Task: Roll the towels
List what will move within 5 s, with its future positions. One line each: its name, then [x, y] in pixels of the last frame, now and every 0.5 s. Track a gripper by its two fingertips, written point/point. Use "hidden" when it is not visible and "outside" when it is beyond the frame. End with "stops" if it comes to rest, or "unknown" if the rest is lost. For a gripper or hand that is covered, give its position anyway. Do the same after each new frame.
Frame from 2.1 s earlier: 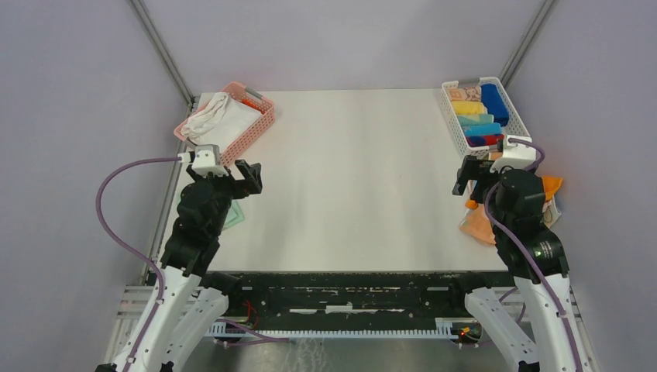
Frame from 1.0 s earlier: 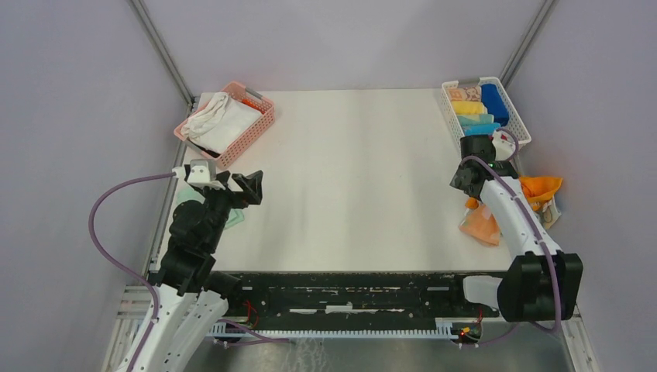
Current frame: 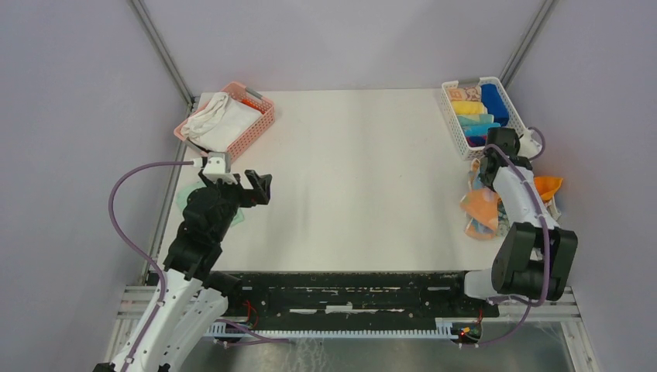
orange polka-dot towel: [481, 203] [433, 163] [335, 138] [351, 181] stops
robot's left gripper: [241, 174]/[269, 174] [242, 165]/[271, 166] [247, 168]/[275, 169] [259, 173]/[285, 172] [274, 187]/[295, 178] [284, 191]/[295, 183] [293, 191]/[299, 187] [295, 183]/[300, 179] [297, 187]/[301, 184] [298, 183]/[298, 183] [292, 175]/[292, 175]
robot's right gripper: [496, 186]/[496, 186] [444, 108]/[444, 108] [336, 101]/[336, 101] [392, 156]/[406, 157] [391, 184]/[407, 182] [390, 190]/[406, 187] [390, 188]/[406, 185] [391, 188]/[407, 186] [393, 189]/[409, 186] [396, 197]/[412, 196] [400, 199]/[409, 203]

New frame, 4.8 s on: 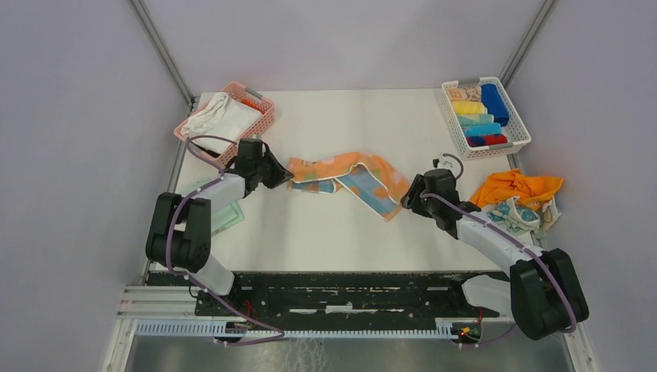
orange polka-dot towel: [352, 181] [352, 181] [351, 181] [349, 174] [346, 150] [343, 184] [343, 191] [346, 178] [349, 172] [350, 175] [351, 178]
robot's left gripper: [293, 176]/[293, 176] [293, 176]/[293, 176] [292, 175]/[292, 175] [284, 167]/[284, 167] [246, 121]/[246, 121] [233, 144]/[233, 144] [260, 174]/[260, 174] [271, 148]/[271, 148] [279, 146]/[279, 146] [279, 152]/[279, 152] [278, 169]/[278, 169]
robot's right gripper: [402, 200]/[413, 204] [392, 194]/[400, 199] [392, 195]/[396, 198] [401, 192]/[401, 192] [430, 134]/[430, 134] [435, 167]/[435, 167] [417, 174]/[417, 174] [418, 149]/[418, 149] [421, 145]/[421, 145] [425, 151]/[425, 151] [428, 175]/[428, 175]

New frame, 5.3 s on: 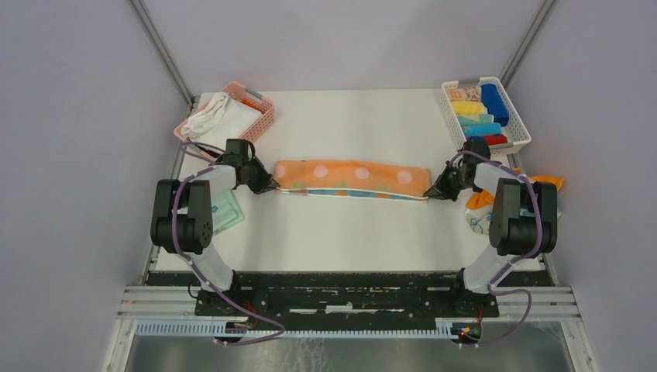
orange polka-dot towel: [352, 180] [353, 182] [353, 185] [353, 187] [353, 186] [353, 186] [354, 187] [354, 187] [356, 187] [376, 189] [381, 189]
robot's left gripper: [278, 185]/[278, 185] [276, 179]/[276, 179] [276, 191]/[276, 191] [263, 194]/[273, 188] [288, 164]/[294, 162] [280, 172]/[284, 171] [271, 168]/[283, 162] [254, 181]/[272, 176] [251, 185]/[270, 180] [264, 186]/[282, 181] [299, 191]/[311, 185]
robot's right gripper: [426, 195]/[426, 195] [431, 192]/[431, 192] [429, 207]/[429, 207] [435, 195]/[444, 200] [421, 180]/[426, 183] [422, 177]/[426, 179] [421, 173]/[431, 176] [424, 183]/[436, 186] [425, 191]/[427, 191] [461, 188]/[461, 188] [419, 175]/[419, 175]

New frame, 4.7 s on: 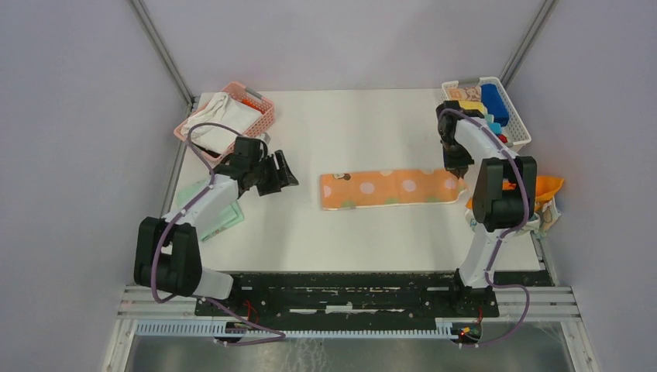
orange polka-dot towel: [391, 189] [371, 189] [368, 189] [364, 190] [361, 190] [363, 190] [366, 189] [369, 188] [373, 186] [365, 190] [355, 194]
robot's left gripper: [282, 189]/[298, 183] [307, 193]/[316, 188] [318, 194]/[320, 192] [320, 194]/[322, 193] [316, 194]/[319, 193] [307, 190]/[314, 187] [309, 191]/[318, 187] [331, 174]/[338, 171] [337, 185]/[342, 182] [333, 175]/[334, 174] [294, 165]/[300, 162]
robot's right gripper: [461, 177]/[461, 177] [384, 173]/[384, 173] [353, 178]/[353, 178] [340, 182]/[340, 182] [336, 188]/[348, 186] [376, 185]/[383, 186] [394, 191]/[398, 194] [390, 159]/[393, 162] [397, 167]/[398, 169] [400, 174]/[401, 176] [378, 193]/[382, 196]

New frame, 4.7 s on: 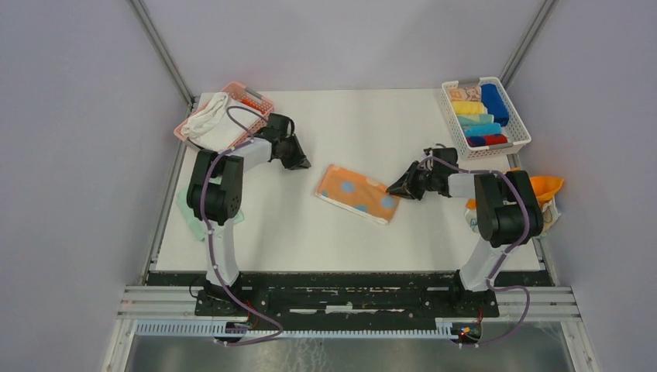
orange polka-dot towel: [358, 194] [351, 194] [344, 194] [338, 191] [333, 187] stops
robot's left gripper: [307, 166]/[309, 165] [312, 168]/[320, 166] [318, 182]/[327, 181] [312, 172]/[326, 173] [337, 213]/[345, 216] [339, 214]/[353, 224] [340, 214]/[349, 225] [340, 213]/[341, 214] [350, 208]/[350, 208] [349, 211]/[349, 211] [349, 213]/[350, 213]
robot's right gripper: [388, 190]/[390, 192] [380, 190]/[384, 192] [377, 204]/[381, 205] [365, 195]/[367, 196] [362, 201]/[364, 202] [367, 196]/[374, 198] [379, 201]/[393, 204] [382, 203]/[397, 206] [380, 199]/[394, 202] [364, 198]/[375, 202] [362, 188]/[369, 193]

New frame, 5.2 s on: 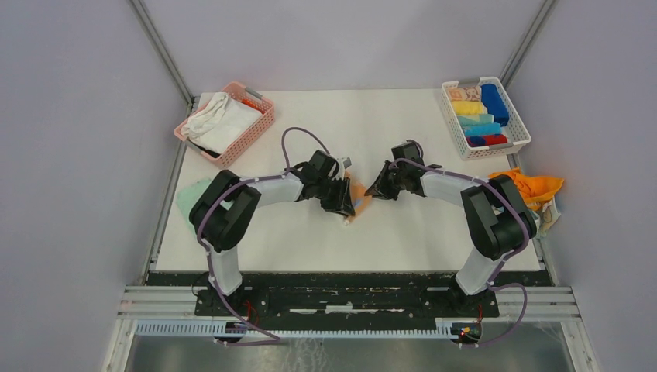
robot's left gripper: [349, 214]/[355, 215] [354, 211]/[369, 221] [352, 210]/[363, 221] [354, 218]/[354, 218] [353, 208]/[353, 208] [355, 205]/[355, 205] [356, 204]/[356, 204] [355, 204]/[355, 204] [341, 206]/[347, 205] [343, 205]/[357, 213] [352, 200]/[361, 213]
robot's right gripper: [367, 194]/[367, 194] [369, 195]/[369, 195] [371, 197]/[371, 197] [372, 196]/[372, 196] [373, 182]/[378, 187] [369, 187]/[374, 191] [366, 185]/[370, 188] [364, 178]/[365, 179] [366, 182]/[367, 183] stops

